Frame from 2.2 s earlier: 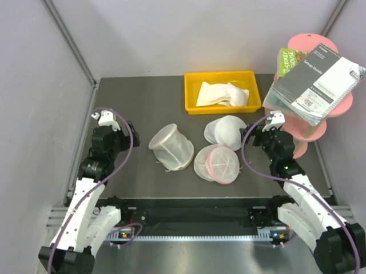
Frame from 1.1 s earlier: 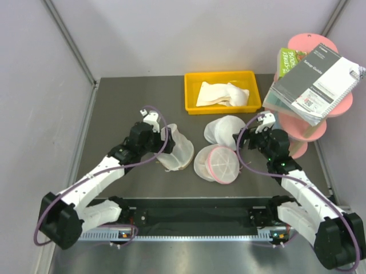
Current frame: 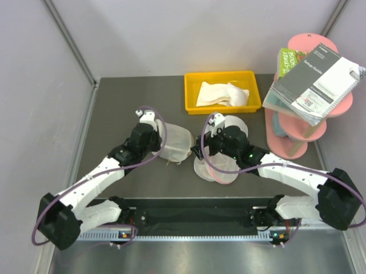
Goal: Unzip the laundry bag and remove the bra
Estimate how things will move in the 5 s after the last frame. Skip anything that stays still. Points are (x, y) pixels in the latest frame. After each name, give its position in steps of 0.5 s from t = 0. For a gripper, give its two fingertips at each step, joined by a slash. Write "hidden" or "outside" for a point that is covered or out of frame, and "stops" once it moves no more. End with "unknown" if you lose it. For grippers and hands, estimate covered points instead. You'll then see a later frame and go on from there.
white mesh laundry bag with beige zipper: (173, 143) (173, 140) (174, 137) (172, 140) (171, 144) (170, 145) (169, 145) (170, 144) (170, 138) (170, 132) (168, 132)
robot's left gripper: (160, 139)/(160, 139) (160, 136)/(160, 136) (159, 135)/(159, 135) (152, 139)/(163, 136) (146, 135)/(159, 132) (155, 151)/(164, 149) (160, 151)/(168, 149) (168, 151)/(170, 150) (172, 136)/(172, 136) (171, 122)/(171, 122) (169, 121)/(169, 121)
robot's right gripper: (191, 148)/(206, 138) (189, 146)/(203, 139) (191, 147)/(195, 145) (189, 137)/(189, 137) (170, 146)/(170, 146) (168, 142)/(168, 142) (167, 143)/(167, 143) (166, 144)/(166, 144) (171, 135)/(178, 131) (180, 136)/(187, 131) (176, 145)/(181, 142)

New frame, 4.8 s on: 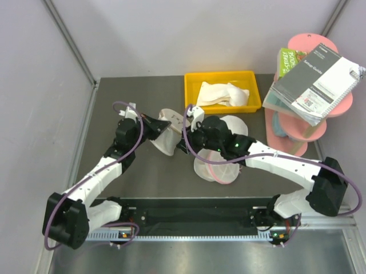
white mesh laundry bag with beige zipper: (169, 131) (168, 132) (166, 133) (166, 134) (166, 134) (168, 134) (173, 132) (167, 137) (162, 141) (159, 144) (159, 144)
robot's left gripper: (170, 122)/(170, 122) (168, 122)/(168, 122) (168, 123)/(168, 123) (168, 124)/(168, 124) (168, 125)/(168, 125) (165, 124)/(165, 124) (169, 121)/(169, 121) (153, 125)/(165, 118) (138, 139)/(151, 132) (141, 154)/(151, 147) (148, 155)/(155, 149)
robot's right gripper: (177, 145)/(182, 141) (176, 143)/(181, 140) (175, 141)/(181, 138) (176, 138)/(181, 137) (179, 136)/(180, 136) (191, 134)/(191, 134) (195, 134)/(196, 134) (185, 141)/(185, 141) (168, 146)/(168, 146) (165, 149)/(165, 149) (164, 150)/(164, 150)

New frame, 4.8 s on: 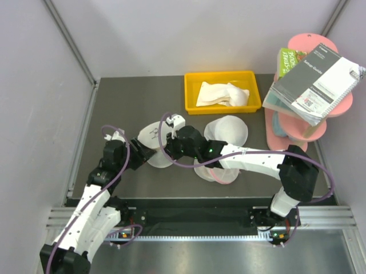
white mesh laundry bag with beige zipper: (159, 144) (159, 144) (160, 144) (161, 143) (162, 143) (165, 139) (168, 133) stops
robot's left gripper: (147, 158)/(155, 151) (149, 152)/(155, 147) (153, 152)/(157, 146) (156, 147)/(156, 147) (156, 146)/(156, 146) (158, 142)/(158, 142) (155, 128)/(160, 125) (149, 138)/(158, 132) (155, 140)/(158, 138) (158, 138)/(158, 138) (158, 136)/(158, 136)
robot's right gripper: (164, 150)/(164, 150) (164, 151)/(164, 151) (163, 151)/(163, 151) (163, 153)/(163, 153) (170, 153)/(170, 153) (180, 148)/(180, 148) (171, 144)/(171, 144) (163, 147)/(163, 147) (162, 147)/(162, 147) (163, 147)/(163, 147) (172, 145)/(172, 145)

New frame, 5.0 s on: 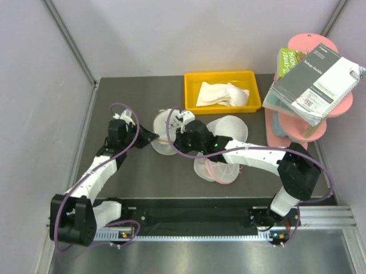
robot's left gripper: (157, 135)/(157, 135) (157, 129)/(158, 128) (145, 131)/(156, 125) (152, 138)/(155, 136) (155, 136)/(155, 136) (155, 135)/(155, 135) (153, 132)/(153, 132) (147, 131)/(157, 125) (150, 140)/(155, 137) (154, 137)/(154, 137) (153, 136)/(153, 136)
robot's right gripper: (174, 145)/(174, 145) (176, 144)/(176, 144) (164, 144)/(164, 144) (160, 145)/(160, 145) (160, 145)/(160, 145) (165, 145)/(165, 145) (172, 141)/(172, 141) (167, 145)/(167, 145) (158, 147)/(158, 147) (159, 148)/(159, 148) (163, 147)/(163, 147)

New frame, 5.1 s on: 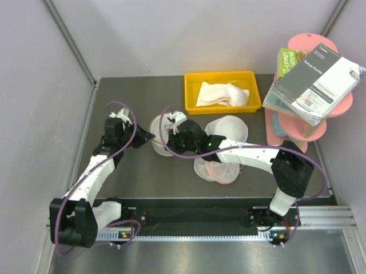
robot's left gripper: (153, 136)/(153, 136) (152, 132)/(152, 132) (143, 132)/(153, 126) (147, 141)/(150, 139) (150, 139)/(150, 139) (151, 139)/(151, 139) (150, 139)/(150, 139) (149, 138)/(149, 138) (153, 140)/(153, 140) (152, 147)/(160, 142) (133, 135)/(149, 129)
robot's right gripper: (166, 147)/(166, 147) (174, 145)/(174, 145) (165, 148)/(165, 148) (155, 150)/(155, 150) (157, 150)/(157, 150) (162, 152)/(162, 152) (169, 153)/(169, 153) (178, 148)/(178, 148) (181, 141)/(181, 141) (183, 131)/(183, 131) (184, 125)/(195, 120)

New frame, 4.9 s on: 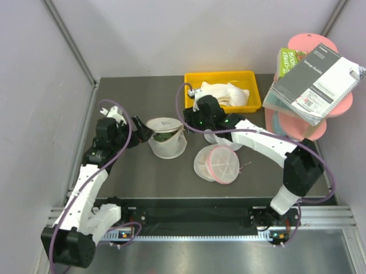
white mesh laundry bag with beige zipper: (166, 138) (166, 139) (167, 140) (167, 140) (167, 140) (167, 140) (169, 140) (168, 139) (170, 146) (176, 147) (178, 147)
robot's left gripper: (137, 138)/(152, 131) (113, 131)/(129, 122) (115, 133)/(130, 124) (117, 134)/(131, 125) (121, 133)/(134, 126) (142, 135)/(154, 129) (152, 134)/(152, 134) (142, 133)/(142, 133) (147, 143)/(147, 143) (153, 146)/(153, 146) (153, 147)/(153, 147)
robot's right gripper: (185, 127)/(195, 123) (152, 123)/(163, 111) (151, 138)/(158, 126) (152, 131)/(156, 125) (157, 125)/(157, 125) (164, 119)/(164, 119) (171, 118)/(171, 118) (188, 105)/(188, 105) (207, 125)/(214, 125) (191, 133)/(208, 127) (155, 156)/(170, 146)

